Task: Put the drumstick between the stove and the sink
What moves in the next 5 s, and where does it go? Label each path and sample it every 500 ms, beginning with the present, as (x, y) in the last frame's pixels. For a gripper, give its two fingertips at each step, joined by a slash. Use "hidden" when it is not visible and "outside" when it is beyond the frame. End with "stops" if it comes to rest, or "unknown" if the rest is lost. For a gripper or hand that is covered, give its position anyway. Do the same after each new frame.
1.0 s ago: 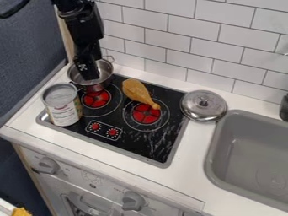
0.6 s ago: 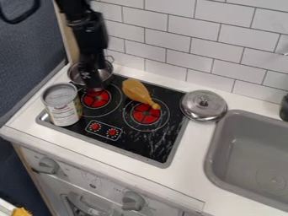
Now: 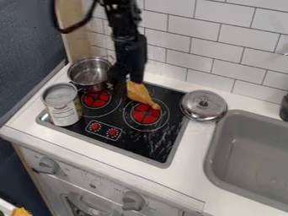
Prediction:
toy chicken drumstick: (139, 93) (139, 93) (139, 93) (140, 92) (137, 83) (146, 80) (172, 107) (185, 127) (188, 140) (191, 150) (191, 149)
black robot gripper: (117, 97)/(137, 82) (133, 102)/(154, 91) (138, 108)/(157, 100) (144, 108)/(155, 102) (144, 99)/(154, 93) (148, 97)/(162, 93) (166, 125)/(181, 125) (175, 144)/(193, 147) (174, 156)/(198, 161) (172, 164)/(202, 169) (165, 152)/(200, 156)

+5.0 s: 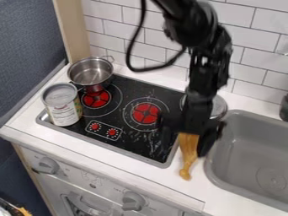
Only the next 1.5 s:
black robot gripper: (165, 152)/(200, 156) (165, 129)/(205, 133) stops

